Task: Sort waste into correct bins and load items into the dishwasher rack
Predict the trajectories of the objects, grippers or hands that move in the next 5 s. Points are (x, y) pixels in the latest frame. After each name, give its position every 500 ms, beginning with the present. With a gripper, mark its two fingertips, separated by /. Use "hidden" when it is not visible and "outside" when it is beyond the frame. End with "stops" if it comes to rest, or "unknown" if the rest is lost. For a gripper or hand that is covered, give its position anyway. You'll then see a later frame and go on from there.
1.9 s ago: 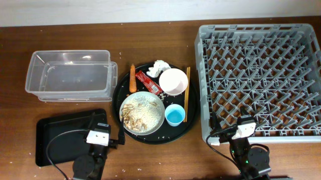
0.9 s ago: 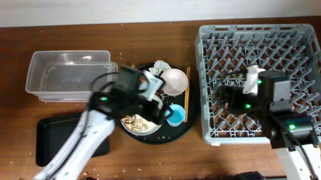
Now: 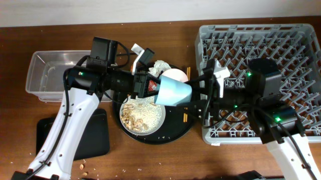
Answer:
blue cup: (173, 91) (229, 103) (261, 109) hidden hidden hidden hidden (263, 108) stops
pink bowl: (174, 82) (174, 82) (174, 82) (178, 84) (169, 87) (217, 75) (260, 63) (248, 78) (248, 78) hidden hidden
wooden chopstick: (188, 94) (188, 94) (188, 94) (190, 94) (191, 94) (191, 94) (191, 94) (190, 94) (189, 90) (203, 73) (211, 72)
robot's left gripper: (170, 87)/(170, 87) (164, 83)/(172, 89) (154, 84)/(169, 90) (96, 93)/(126, 99) stops
robot's right gripper: (177, 106)/(183, 85) (254, 95)/(267, 102) (243, 85)/(262, 95) (175, 88)/(186, 89) (178, 88)/(180, 88) (277, 61)/(278, 61) (258, 67)/(258, 67) (179, 84)/(187, 82) (179, 96)/(187, 96) (179, 97)/(179, 97) (203, 78)/(218, 77)

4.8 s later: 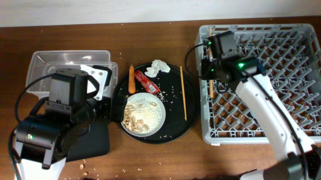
wooden chopstick: (211, 62) (211, 87) stops
wooden chopstick: (184, 93) (184, 93) (192, 94) (208, 88) stops
crumpled white napkin: (157, 67) (157, 67) (160, 67) (160, 67) (160, 67) (160, 67) (160, 67) (159, 68) (132, 75) (106, 83) (100, 84)
red wrapper: (147, 82) (147, 82) (149, 81) (149, 81) (149, 81) (149, 81) (149, 81) (151, 83) (151, 83) (151, 84) (156, 79)
robot's left gripper: (95, 93)/(126, 99) (95, 93)/(126, 99) (95, 93)/(126, 99) (95, 93)/(126, 99) (95, 93)/(126, 98) (95, 93)/(126, 98) (141, 76)/(159, 80) (149, 66)/(163, 70) (116, 54)/(116, 54) (125, 73)/(141, 73) (150, 83)/(157, 80)
robot's right gripper: (212, 67)/(212, 67) (178, 89)/(187, 88) (211, 62)/(211, 62) (220, 100)/(251, 94) (230, 113)/(256, 115) (231, 107)/(256, 109) stops

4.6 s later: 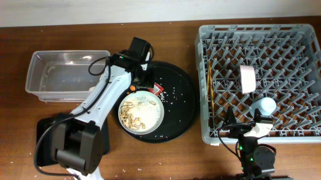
red wrapper: (151, 84) (157, 78) (138, 77) (101, 79) (86, 80) (86, 80) (86, 80) (86, 80) hidden (86, 80) (86, 80)
carrot: (134, 77) (134, 77) hidden hidden hidden (83, 122) (77, 135) (77, 135) hidden (76, 136) (76, 136)
grey plate: (141, 112) (141, 112) (141, 112) (141, 112) (140, 111) (140, 111) (140, 111) (140, 111) (108, 121) (85, 121) (96, 87)
rice and food scraps: (139, 114) (139, 114) (139, 114) (139, 114) (138, 114) (138, 114) (138, 114) (138, 114) (105, 125) (82, 131) (76, 132)
robot's left gripper: (137, 80)/(152, 81) (153, 82)/(153, 82) (90, 65)/(91, 65) (123, 82)/(137, 82) (121, 79)/(127, 79) (82, 136)/(87, 132) (127, 107)/(151, 107) (158, 124)/(159, 125) (128, 112)/(128, 112) (96, 113)/(96, 113) (69, 113)/(69, 113)

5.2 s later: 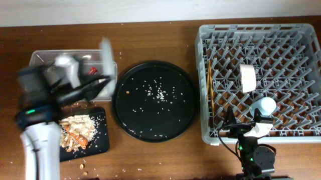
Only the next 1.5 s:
grey plate: (108, 66) (195, 73) (216, 68) (217, 66)
robot's left gripper: (110, 76)/(110, 76) (221, 73)/(221, 73) (140, 77)/(164, 78) (90, 99)/(120, 101)

